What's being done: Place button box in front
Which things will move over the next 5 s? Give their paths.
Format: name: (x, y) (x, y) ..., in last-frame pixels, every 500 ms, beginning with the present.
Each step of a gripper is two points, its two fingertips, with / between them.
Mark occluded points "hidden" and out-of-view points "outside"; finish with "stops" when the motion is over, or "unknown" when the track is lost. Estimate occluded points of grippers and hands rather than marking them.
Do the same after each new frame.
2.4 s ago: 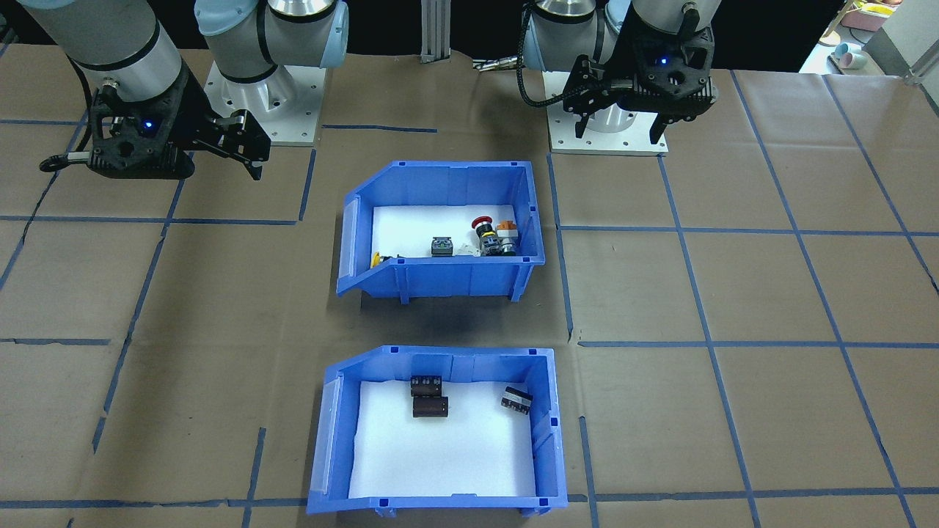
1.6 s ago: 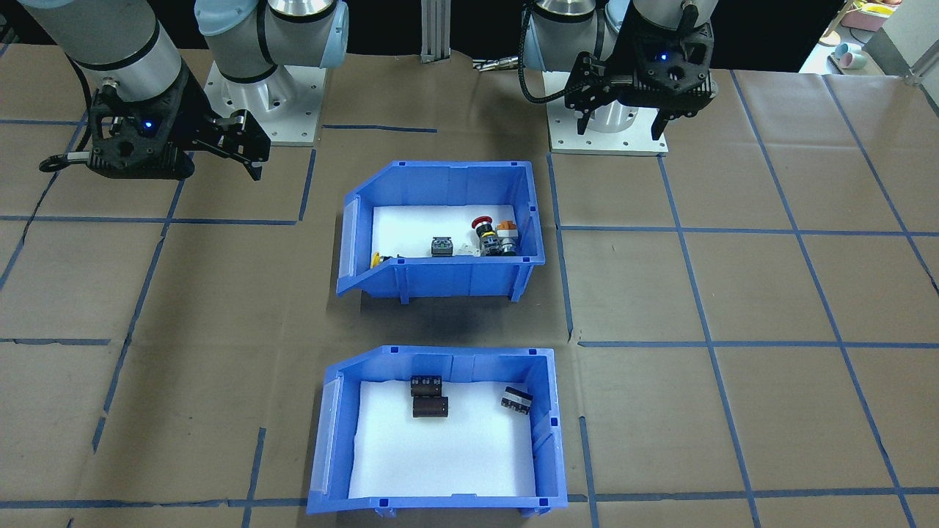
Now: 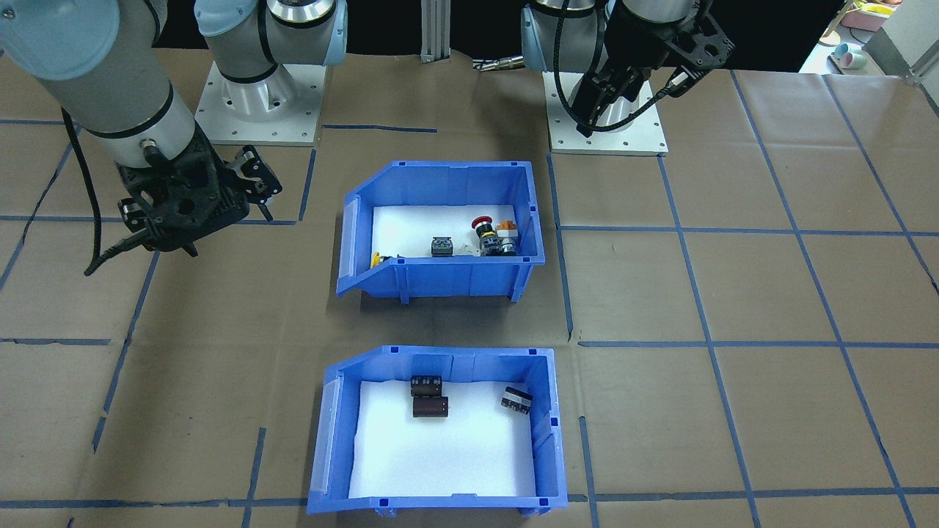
blue bin with colorful buttons: (442, 232) (442, 232) (442, 232) (442, 232) (442, 232) (442, 232) (442, 232) (442, 230) (440, 225) (436, 219) (445, 288)
blue bin with black parts: (439, 430) (439, 430) (439, 430) (439, 430) (439, 430) (439, 430) (433, 432) (391, 436) (318, 434) (248, 420) (165, 378)
left gripper: (270, 219)/(194, 254) (319, 272)/(267, 292) (367, 326)/(341, 330) (413, 372)/(407, 363) (440, 380)/(437, 370) (468, 387)/(467, 376) (472, 387)/(472, 376) (429, 385)/(429, 375) (352, 381)/(352, 371) (273, 369)/(273, 359) (167, 325)/(168, 315)
right gripper: (585, 135)/(605, 126) (557, 137)/(572, 129) (529, 139)/(539, 132) (504, 142)/(510, 136) (491, 150)/(495, 143) (477, 158)/(481, 150) (471, 166)/(473, 157) (464, 176)/(465, 168) (456, 183)/(457, 174) (453, 178)/(455, 169) (467, 236)/(469, 227)

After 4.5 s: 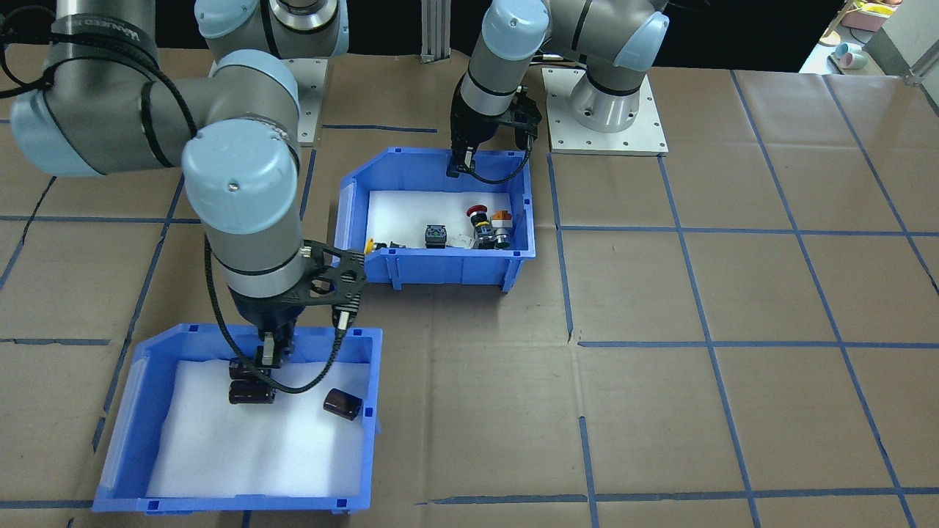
blue bin with colorful buttons: (436, 219) (445, 292) (449, 351) (441, 376) (433, 402) (428, 415) stops
blue bin with black parts: (244, 419) (161, 375) (105, 340) (114, 322) (123, 305) (144, 287) (180, 267) (216, 248) (261, 242) (307, 236) (351, 232)
left gripper: (268, 368)/(268, 358) (160, 322)/(162, 312) (87, 285)/(90, 275) (95, 269)/(97, 259) (102, 252)/(105, 243) (128, 234)/(131, 225) (176, 214)/(177, 205) (224, 194)/(224, 185) (275, 189)/(275, 180) (327, 185)/(327, 176) (376, 182)/(376, 174)
right gripper: (453, 177)/(455, 169) (468, 240)/(470, 230) (476, 293)/(477, 283) (468, 326)/(470, 315) (460, 358)/(462, 347) (470, 332)/(475, 320) (500, 240)/(512, 226) (530, 148)/(549, 133) (556, 139)/(594, 131) (580, 138)/(639, 136) (603, 136)/(681, 141)

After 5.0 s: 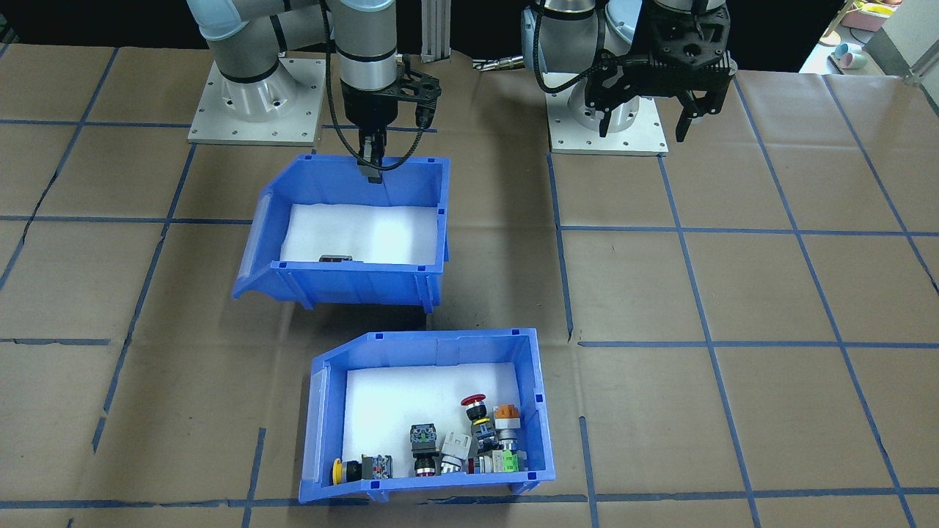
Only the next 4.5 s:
blue bin with black parts: (349, 232) (371, 237) stops
left gripper: (374, 182)/(374, 173) (394, 188)/(394, 179) (401, 193)/(401, 184) (396, 194)/(395, 185) (385, 193)/(384, 183) (366, 190)/(359, 182) (318, 178)/(278, 188) (269, 167)/(197, 195) (258, 180)/(182, 197) (251, 194)/(172, 199)

